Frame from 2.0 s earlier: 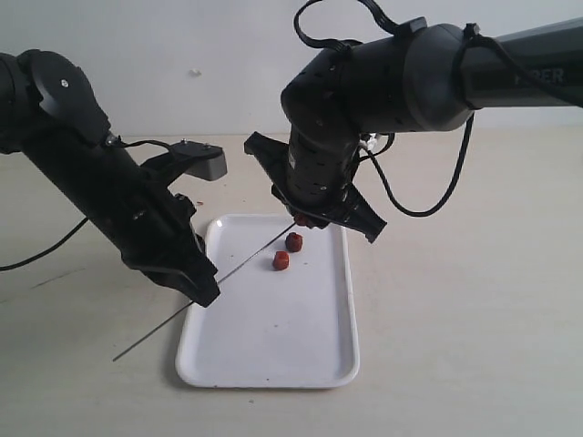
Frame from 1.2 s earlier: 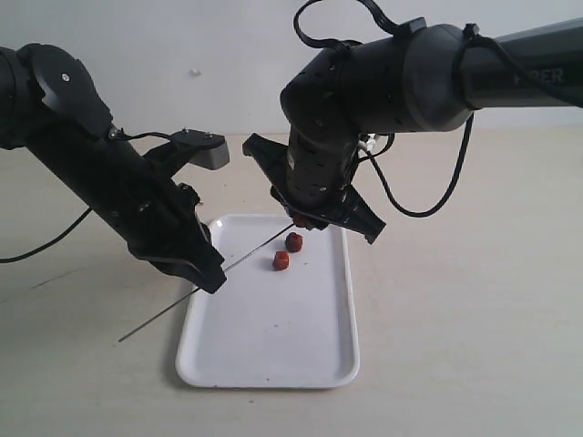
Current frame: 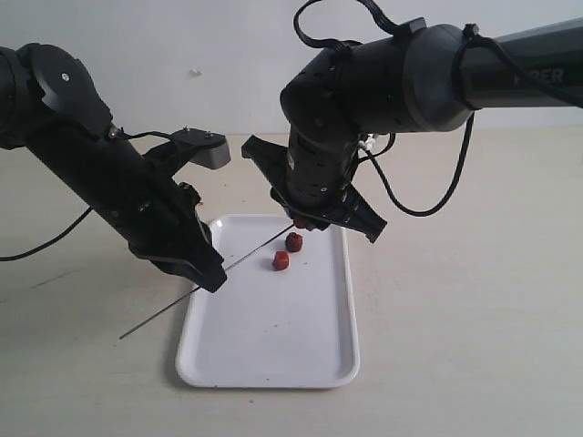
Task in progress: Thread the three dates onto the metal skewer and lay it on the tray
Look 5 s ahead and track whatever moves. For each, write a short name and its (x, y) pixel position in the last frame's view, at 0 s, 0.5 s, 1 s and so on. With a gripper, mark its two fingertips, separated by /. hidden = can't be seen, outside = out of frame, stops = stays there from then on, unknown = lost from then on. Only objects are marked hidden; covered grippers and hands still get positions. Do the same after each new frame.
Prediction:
thin metal skewer: (210, 280) (212, 277) (214, 276) (220, 274) (231, 265) (242, 254) (253, 242) (262, 233) (266, 231) (240, 217) (212, 210)
dark red date: (301, 221) (300, 218) (300, 215) hidden (314, 211) (320, 202) (327, 192) (333, 184) (338, 181) (310, 167) (282, 160)
robot's left gripper: (222, 287)/(224, 288) (222, 286)/(224, 288) (224, 285)/(225, 286) (226, 283)/(227, 284) (228, 282)/(229, 283) (228, 281)/(229, 283) (237, 263)/(239, 264) (248, 254)/(249, 255) (251, 253)/(252, 254) (238, 253)/(239, 254) (184, 226)/(185, 227)
robot's right gripper: (293, 213)/(312, 226) (291, 212)/(313, 227) (273, 197)/(312, 223) (279, 209)/(319, 234) (287, 200)/(329, 225) (298, 211)/(343, 233) (376, 169)/(435, 184) (485, 176)/(555, 172) (507, 132)/(575, 107) (509, 136)/(566, 94) (544, 176)/(578, 148)

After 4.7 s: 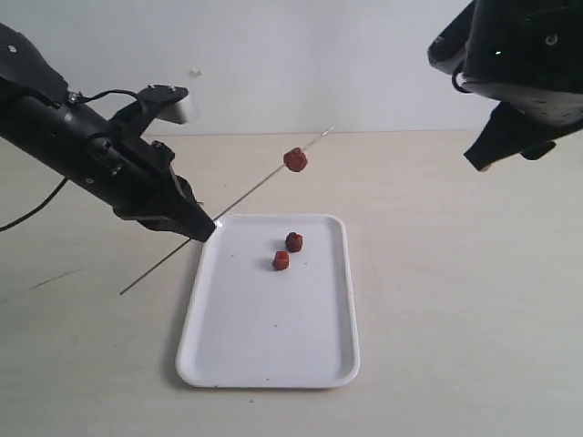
thin metal skewer: (226, 210) (204, 209) (181, 209) (148, 198) (141, 194) (143, 193) stops
dark red date: (295, 160) (273, 160) (251, 159) (212, 147) (204, 143) (205, 141) (206, 139) stops
robot's left gripper: (211, 236)/(213, 237) (176, 225)/(177, 225) (166, 230)/(167, 231) (131, 219)/(132, 219) (130, 217)/(131, 217) (132, 216)/(133, 216) (134, 214)/(135, 215) stops
robot's right gripper: (541, 135)/outside (490, 174)/(520, 151) (396, 214)/(407, 188) (318, 198)/(345, 182) (287, 215)/(320, 208) (271, 231)/(307, 226) (284, 247)/(319, 240) (274, 247)/(309, 239) (276, 246)/(307, 238) (277, 244)/(303, 237) (279, 244)/(301, 238)

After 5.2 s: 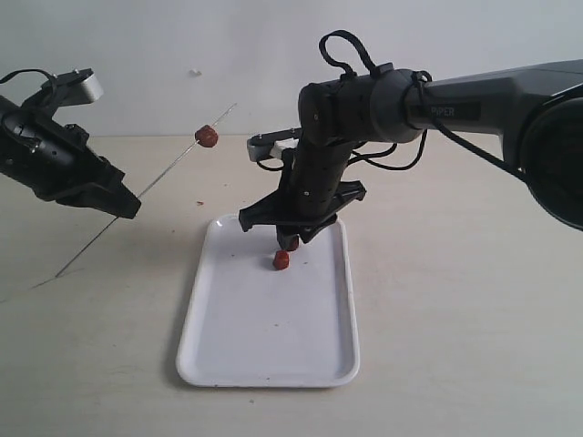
thin metal skewer: (146, 190) (146, 190) (146, 190) (148, 189) (148, 188) (148, 189) (150, 192) (150, 195) (154, 207) (148, 224) (160, 220)
dark red date: (207, 137) (207, 137) (207, 136) (207, 135) (208, 134) (209, 135) (210, 139) (211, 142) (223, 156) (231, 181) (247, 192)
dark red date: (291, 242) (291, 242) (291, 242) (292, 243) (294, 240) (300, 229) (344, 214) (369, 208) (421, 204) (448, 190) (428, 197)
robot's left gripper: (136, 212)/(137, 213) (136, 212)/(137, 213) (137, 212)/(138, 212) (137, 211)/(139, 212) (138, 211)/(140, 211) (139, 211)/(140, 211) (140, 215)/(141, 215) (141, 218)/(142, 218) (142, 228)/(144, 229) (125, 252)/(126, 253) (123, 239)/(123, 241)
robot's right gripper: (280, 246)/(302, 240) (276, 244)/(304, 237) (274, 246)/(301, 238) (277, 245)/(297, 239) (277, 239)/(297, 233) (283, 235)/(303, 229) (329, 211)/(350, 202) (343, 216)/(365, 207) (398, 201)/(422, 201) (427, 165)/(439, 179) (418, 189)/(428, 204)

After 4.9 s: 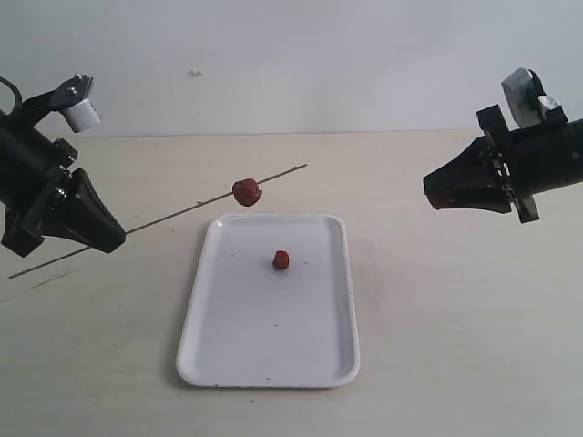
thin metal skewer: (159, 221) (168, 214) (180, 207) (206, 200) (218, 197) (221, 193) (223, 188) (224, 187) (231, 188) (237, 190) (238, 189)
dark red date: (247, 192) (249, 192) (254, 190) (270, 182) (277, 179) (281, 172) (282, 166) (282, 165) (289, 169) (296, 173) (296, 172)
dark red date: (438, 198) (387, 192) (345, 183) (343, 165) (352, 151) (352, 147) (347, 146) (349, 145) (354, 144) (359, 143) (360, 143)
robot's left gripper: (122, 247)/(121, 248) (130, 214)/(130, 216) (142, 222)/(142, 224) (169, 218)/(169, 220) (172, 223)/(172, 225) (179, 217)/(179, 219) (182, 215)/(182, 217) (182, 213)/(182, 214) (181, 211)/(181, 213) (194, 215)/(194, 217) (194, 214)/(194, 216)
robot's right gripper: (419, 186)/(429, 201) (378, 189)/(388, 204) (327, 171)/(336, 189) (324, 152)/(332, 171) (328, 124)/(336, 145) (331, 134)/(338, 154) (330, 129)/(337, 150) (332, 129)/(339, 149) (341, 126)/(348, 146) stops

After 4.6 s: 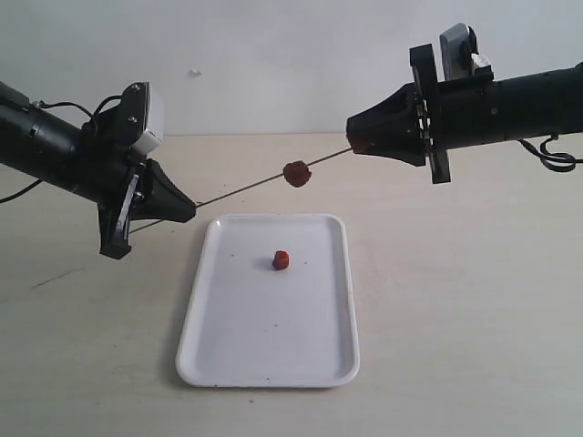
thin metal skewer: (239, 190) (238, 189) (237, 187) (237, 186) (240, 190) (241, 192) (241, 193) (240, 193) (244, 192) (250, 192) (255, 191)
dark red date: (360, 143) (360, 143) (360, 143) (360, 143) (360, 143) (360, 143) (361, 145) (357, 147) (351, 151) (345, 155) (341, 158)
robot's left gripper: (194, 215)/(194, 217) (194, 214)/(194, 216) (193, 214)/(193, 216) (192, 211)/(192, 213) (193, 214)/(193, 216) (195, 218)/(195, 220) (195, 219)/(195, 221) (195, 219)/(195, 221) (196, 217)/(196, 219) (199, 217)/(199, 219) (209, 218)/(209, 220)
robot's right gripper: (341, 127)/(348, 147) (341, 128)/(348, 148) (341, 128)/(348, 148) (341, 128)/(348, 148) (341, 128)/(348, 148) (341, 128)/(348, 148) (342, 129)/(349, 149) (343, 132)/(351, 151) (338, 135)/(345, 155) (324, 143)/(333, 162) (322, 145)/(331, 164)

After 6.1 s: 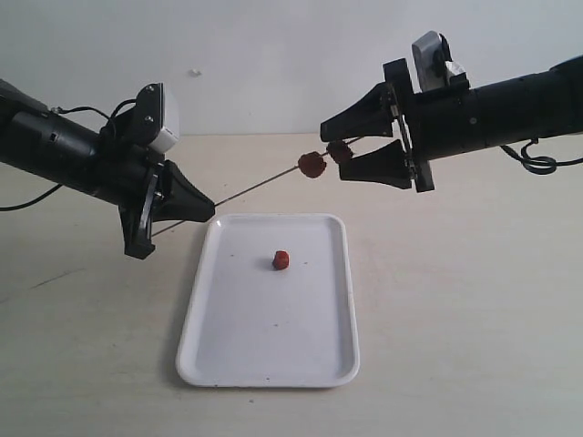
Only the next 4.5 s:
thin metal skewer: (259, 186) (259, 186) (243, 182) (203, 171) (179, 166) (179, 164) (161, 160) (157, 159) stops
dark red date: (312, 165) (312, 165) (295, 161) (256, 145) (236, 133) (235, 130) (217, 123) (213, 121) stops
dark red date: (339, 152) (334, 151) (317, 148) (275, 132) (254, 119) (254, 115) (234, 110) (230, 108) stops
robot's left gripper: (213, 214)/(213, 216) (213, 214)/(213, 216) (212, 215)/(212, 217) (158, 201)/(159, 203) (149, 193)/(150, 194) (150, 192)/(150, 194) (131, 188)/(131, 190) stops
robot's right gripper: (317, 134)/(335, 174) (321, 109)/(340, 154) (382, 117)/(408, 148) (423, 190)/(451, 196) (321, 207)/(351, 196) (294, 226)/(323, 208) (298, 243)/(326, 224) (284, 246)/(310, 222) (278, 250)/(304, 225) (279, 254)/(305, 229)

